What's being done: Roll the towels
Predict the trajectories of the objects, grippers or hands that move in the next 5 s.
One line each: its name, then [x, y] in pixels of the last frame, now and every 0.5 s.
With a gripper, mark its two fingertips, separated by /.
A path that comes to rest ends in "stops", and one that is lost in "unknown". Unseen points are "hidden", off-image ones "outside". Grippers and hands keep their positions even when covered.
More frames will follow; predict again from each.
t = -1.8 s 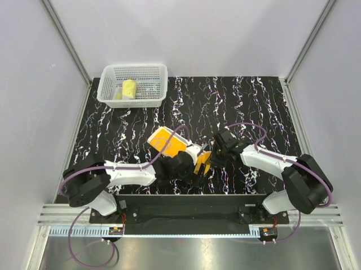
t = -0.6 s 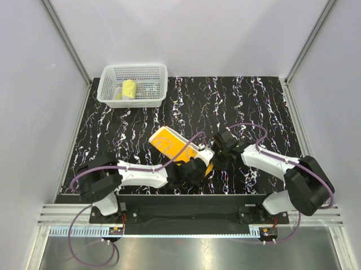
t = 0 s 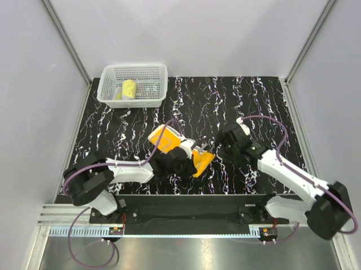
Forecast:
robot's left gripper: [196, 170]/[196, 170] [192, 165]/[193, 165] [190, 164]/[190, 164] [190, 165]/[190, 165] [186, 163]/[192, 161] [186, 162]/[198, 166] [194, 167]/[207, 177] [198, 169]/[204, 174] [199, 171]/[201, 172] [197, 167]/[199, 168] [196, 163]/[197, 163]
robot's right gripper: [209, 151]/[223, 158] [201, 154]/[213, 160] [197, 156]/[206, 162] [195, 158]/[201, 161] [196, 157]/[198, 158] [199, 155]/[201, 156] [203, 162]/[205, 163] [203, 163]/[205, 164] [200, 161]/[211, 166] [219, 142]/[232, 151] [209, 149]/[219, 157]

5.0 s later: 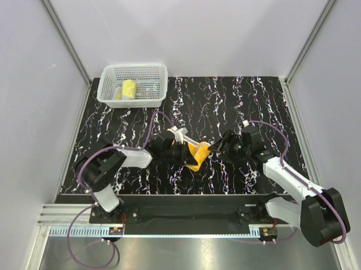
orange towel: [184, 148] [186, 148] [184, 147] [185, 147] [185, 149] [185, 150] [185, 150] [185, 150] [188, 150] [189, 150] [193, 148]
robot's left gripper: [196, 163]/[197, 163] [194, 160]/[195, 160] [192, 161]/[193, 160] [192, 161]/[194, 160] [178, 149]/[192, 149] [185, 160]/[201, 171] [195, 164]/[208, 175] [198, 167]/[202, 170] [197, 166]/[199, 168] [195, 164]/[198, 166] [197, 160]/[199, 160]
robot's right gripper: [209, 149]/[218, 156] [199, 155]/[208, 162] [197, 152]/[205, 159] [196, 154]/[198, 156] [200, 156]/[202, 158] [201, 159]/[204, 160] [201, 160]/[204, 162] [201, 160]/[204, 162] [201, 157]/[212, 164] [214, 147]/[227, 155] [207, 154]/[216, 160]

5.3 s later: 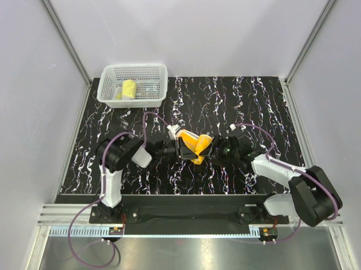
orange towel: [193, 146] [193, 143] [192, 141] [192, 141] [192, 142] [191, 146] [192, 149] [192, 150] [195, 150] [197, 151] [200, 148]
robot's left gripper: [196, 157]/[198, 156] [194, 153]/[196, 151] [192, 151]/[194, 148] [191, 153]/[194, 149] [190, 152]/[199, 154] [189, 158]/[202, 167] [193, 159]/[204, 167] [197, 163]/[198, 163] [200, 163]/[201, 164] [201, 164]/[202, 165] [199, 161]/[200, 162]
robot's right gripper: [200, 154]/[209, 160] [197, 153]/[206, 159] [194, 149]/[202, 154] [193, 149]/[196, 151] [196, 152]/[199, 154] [198, 157]/[201, 159] [198, 159]/[201, 161] [198, 159]/[201, 161] [196, 157]/[211, 165] [204, 138]/[219, 148] [211, 134]/[225, 144]

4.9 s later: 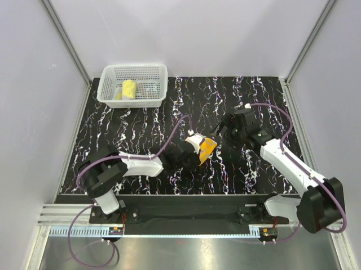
orange towel: [200, 148] [200, 148] [200, 149] [199, 149] [198, 148] [196, 147] [195, 147] [197, 148] [203, 149] [209, 149] [207, 144]
robot's left gripper: [199, 162]/[200, 162] [198, 161]/[199, 161] [199, 161]/[199, 160] [198, 160]/[199, 160] [197, 160]/[198, 159] [189, 157]/[194, 155] [192, 156]/[200, 161] [193, 158]/[201, 164] [199, 160]/[199, 160] [202, 159]/[202, 159] [201, 158]/[201, 158]
robot's right gripper: [211, 133]/[226, 143] [208, 149]/[220, 159] [205, 149]/[215, 159] [201, 151]/[210, 159] [199, 151]/[203, 154] [199, 150]/[202, 153] [197, 151]/[201, 154] [197, 154]/[201, 156] [198, 154]/[204, 158] [213, 143]/[229, 152] [217, 141]/[231, 151]

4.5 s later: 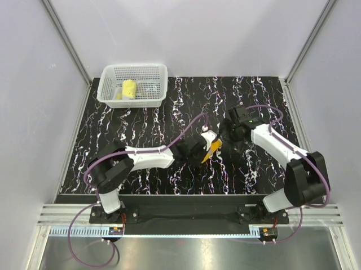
orange towel: [209, 149] [207, 144] [204, 138] [201, 131] [195, 116] [189, 103] [179, 102] [169, 101] [167, 102] [167, 104] [167, 106]
robot's left gripper: [203, 159]/[203, 159] [201, 157]/[201, 157] [199, 150]/[199, 150] [195, 140]/[196, 140] [196, 139]/[196, 139] [171, 121]/[179, 115] [147, 110]/[155, 104] [160, 102]/[160, 95] [156, 95]/[156, 93] [163, 101]/[169, 101] [165, 101]/[165, 101]
robot's right gripper: [214, 142]/[230, 152] [216, 142]/[229, 152] [207, 143]/[217, 152] [200, 134]/[210, 143] [199, 132]/[202, 134] [185, 98]/[188, 99] [169, 95]/[170, 97] [167, 98]/[167, 100] [165, 104]/[164, 105] stops

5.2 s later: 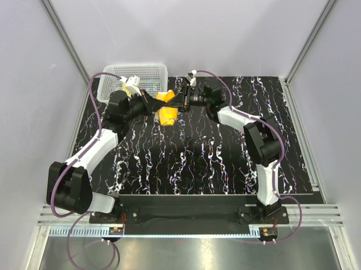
orange towel: [167, 107] [167, 106] [163, 86] [152, 76] [158, 86] [156, 90] stops
robot's left gripper: [164, 103]/[165, 103] [164, 100]/[165, 100] [159, 80]/[160, 80] [149, 72]/[149, 71] [155, 84]/[157, 83] [149, 93]/[158, 87] [146, 85]/[156, 79] [122, 77]/[137, 72] [107, 138]/[125, 135] [109, 133]/[127, 131] [109, 133]/[128, 132]
robot's right gripper: [165, 106]/[166, 108] [173, 102]/[179, 108] [185, 108]/[193, 114] [190, 123]/[198, 129] [190, 127]/[198, 133] [191, 128]/[198, 134] [191, 130]/[198, 135] [195, 124]/[205, 127] [195, 126]/[207, 125] [204, 130]/[218, 129] [213, 133]/[232, 131]

